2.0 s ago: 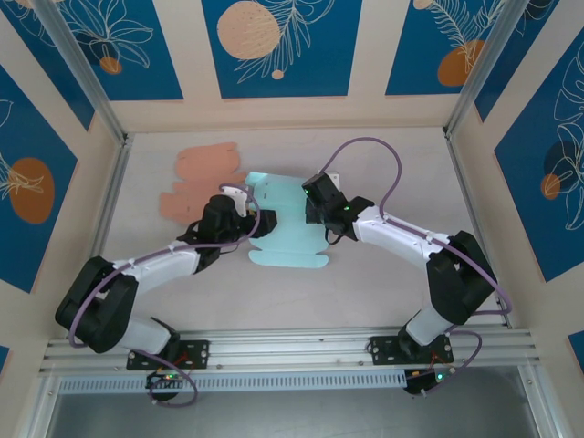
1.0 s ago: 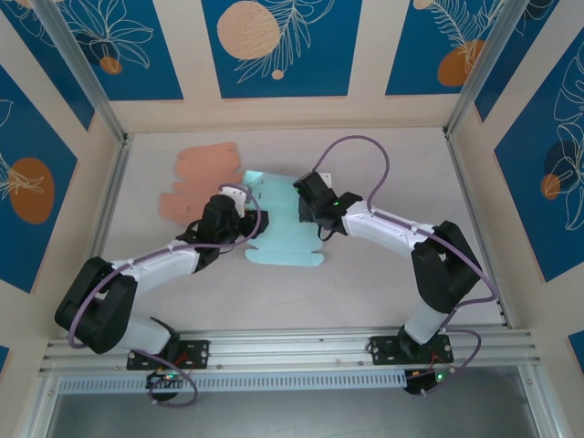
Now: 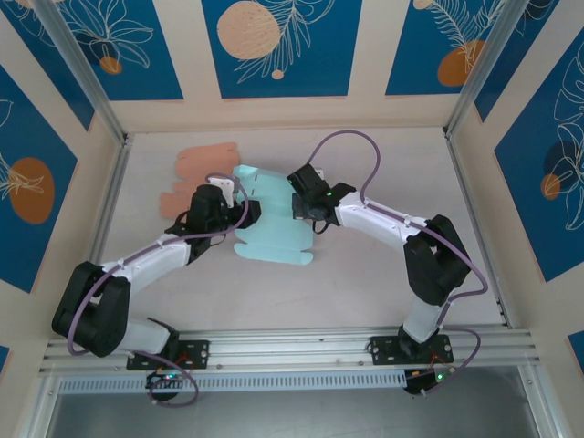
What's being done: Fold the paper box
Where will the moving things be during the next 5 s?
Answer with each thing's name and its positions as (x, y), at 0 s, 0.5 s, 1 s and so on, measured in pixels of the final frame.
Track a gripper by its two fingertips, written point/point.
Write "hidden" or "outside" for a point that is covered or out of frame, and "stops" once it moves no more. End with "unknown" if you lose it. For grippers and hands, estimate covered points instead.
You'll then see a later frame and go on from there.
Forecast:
light blue paper box: (276, 214) (276, 212) (278, 218) (283, 236) (289, 235) (294, 229) (295, 224) (293, 230) (291, 236) (293, 245) (291, 248)
robot's left gripper: (242, 204)/(257, 204) (248, 203)/(266, 212) (246, 207)/(268, 223) (219, 175)/(248, 192) (206, 209)/(233, 209) (220, 231)/(242, 231) (236, 216)/(255, 226) (234, 210)/(254, 220) (243, 208)/(259, 216) (232, 205)/(255, 215) (217, 236)/(234, 232)
robot's right gripper: (305, 205)/(306, 205) (304, 205)/(306, 205) (304, 207)/(306, 207) (310, 222)/(312, 222) (320, 220)/(322, 220) (324, 218)/(326, 218) (324, 214)/(326, 215) (320, 221)/(322, 221) (318, 224)/(320, 224) (321, 228)/(323, 228) (320, 234)/(322, 234)

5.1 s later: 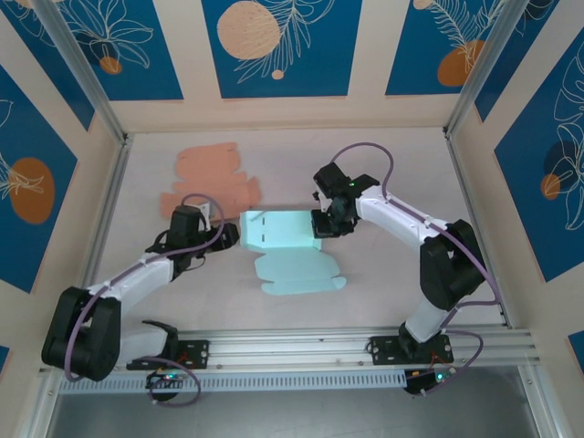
light blue paper box: (290, 249) (297, 254) (299, 256) (292, 253) (285, 244) (283, 237) (282, 237) (282, 238) (281, 239) (279, 242) (277, 245)
robot's left gripper: (220, 235)/(235, 231) (241, 233)/(253, 231) (224, 240)/(244, 235) (220, 225)/(243, 221) (240, 237)/(258, 232) (241, 237)/(263, 233) (249, 229)/(271, 227) (253, 219)/(274, 220) (267, 221)/(283, 224) (222, 199)/(246, 209) (185, 203)/(207, 199)
robot's right gripper: (319, 235)/(320, 235) (320, 241)/(322, 241) (321, 241)/(323, 241) (324, 237)/(326, 236) (317, 222)/(318, 222) (317, 219)/(318, 219) (317, 221)/(319, 221) (318, 222)/(320, 222) (318, 224)/(320, 224) (315, 225)/(316, 225) (309, 228)/(311, 228)

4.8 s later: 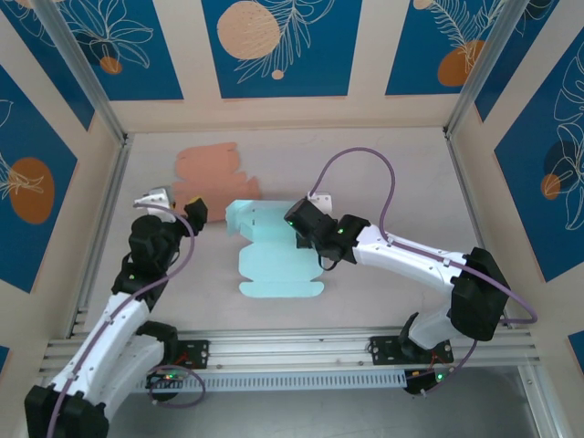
light blue paper box: (277, 245) (276, 245) (281, 243) (284, 246) (283, 245) (281, 242) (278, 238) (281, 241) (283, 244) (284, 250) (284, 256)
robot's left gripper: (175, 202)/(199, 198) (209, 208)/(228, 208) (230, 207)/(246, 212) (240, 212)/(252, 219) (246, 222)/(258, 232) (242, 209)/(259, 227) (200, 205)/(221, 205) (219, 213)/(237, 216) (238, 216)/(253, 220) (240, 231)/(253, 228) (240, 240)/(250, 238)
robot's right gripper: (311, 227)/(313, 227) (307, 226)/(309, 226) (307, 221)/(309, 221) (309, 222)/(311, 222) (311, 221)/(312, 221) (310, 219)/(312, 219) (308, 220)/(310, 220) (306, 220)/(308, 220) (310, 224)/(312, 224) (309, 233)/(311, 233) (308, 240)/(310, 240)

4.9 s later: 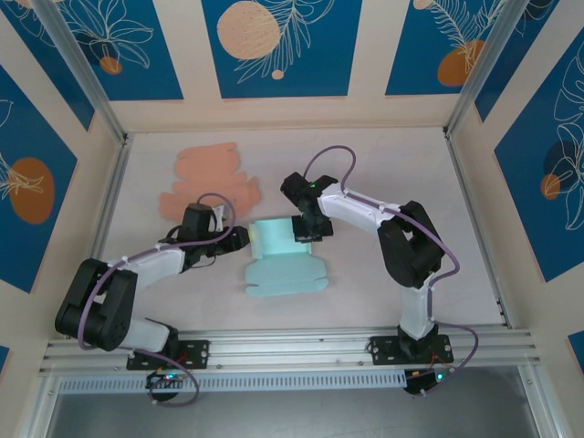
light blue paper box: (285, 256) (282, 254) (279, 256) (275, 260) (271, 260) (271, 257) (275, 252) (278, 250) (277, 250) (273, 248) (271, 237)
robot's left gripper: (240, 240)/(250, 237) (241, 238)/(249, 235) (250, 241)/(259, 239) (247, 243)/(253, 243) (243, 235)/(244, 235) (240, 239)/(242, 239) (244, 235)/(246, 235) (242, 234)/(254, 233) (241, 234)/(252, 233) (245, 230)/(246, 230) (245, 223)/(248, 223)
robot's right gripper: (309, 240)/(310, 240) (307, 239)/(309, 239) (306, 240)/(308, 239) (300, 242)/(301, 242) (298, 239)/(300, 239) (294, 237)/(300, 236) (300, 234)/(302, 234) (305, 235)/(307, 235) (304, 236)/(306, 235) (299, 238)/(301, 238) (300, 239)/(302, 239)

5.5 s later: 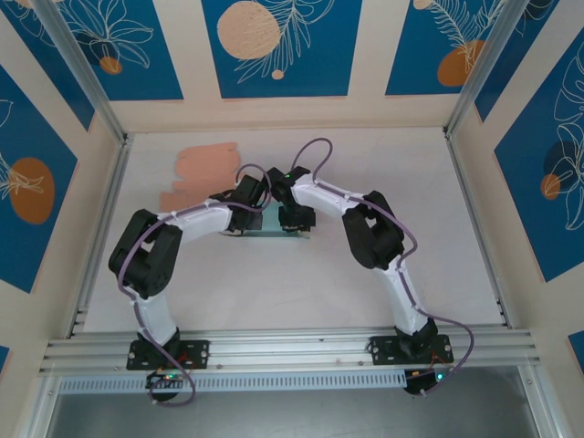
light blue paper box: (270, 222) (272, 221) (276, 226) (276, 229) (276, 229) (276, 229) (278, 231) (282, 235) (301, 233) (306, 233) (306, 231)
robot's left gripper: (247, 220)/(248, 220) (248, 218)/(249, 218) (246, 232)/(252, 232) (243, 223)/(264, 222) (227, 186)/(249, 185) (258, 188)/(261, 189) (259, 210)/(261, 211) (259, 233)/(262, 233) (274, 257)/(277, 257) (249, 203)/(262, 203) (261, 217)/(268, 217)
robot's right gripper: (299, 230)/(304, 230) (302, 229)/(309, 228) (299, 235)/(312, 233) (281, 233)/(305, 227) (279, 193)/(308, 187) (307, 260)/(323, 257) (291, 261)/(306, 260) (305, 232)/(319, 233) (327, 207)/(340, 209) (352, 246)/(373, 252) (301, 271)/(333, 278)

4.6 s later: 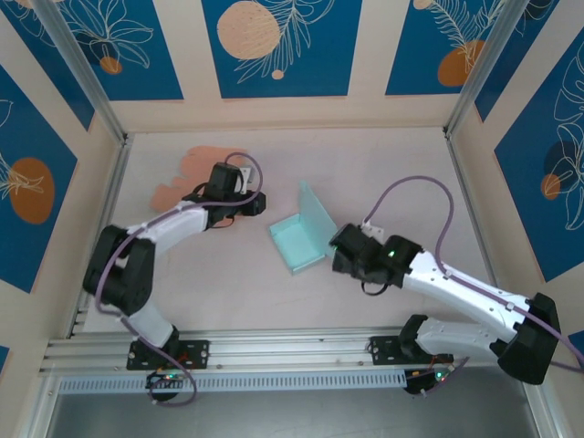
light blue paper box: (306, 233) (307, 231) (308, 226) (288, 224) (289, 224) (289, 224) (289, 223) (288, 218) (287, 214) (279, 214) (277, 219)
robot's left gripper: (253, 202)/(264, 202) (263, 219)/(270, 219) (263, 233)/(270, 233) (250, 254)/(258, 253) (231, 220)/(254, 228) (239, 216)/(256, 225) (249, 216)/(258, 221) (254, 206)/(259, 208) (256, 205)/(257, 206) (256, 205)/(256, 205) (256, 211)/(256, 211)
robot's right gripper: (344, 259)/(368, 265) (298, 264)/(328, 274) (294, 247)/(323, 257) (295, 233)/(324, 237) (310, 222)/(339, 218) (310, 205)/(334, 197) (311, 197)/(331, 189) (307, 199)/(321, 193) (311, 201)/(316, 199) (305, 206)/(306, 206) (305, 212)/(307, 212)

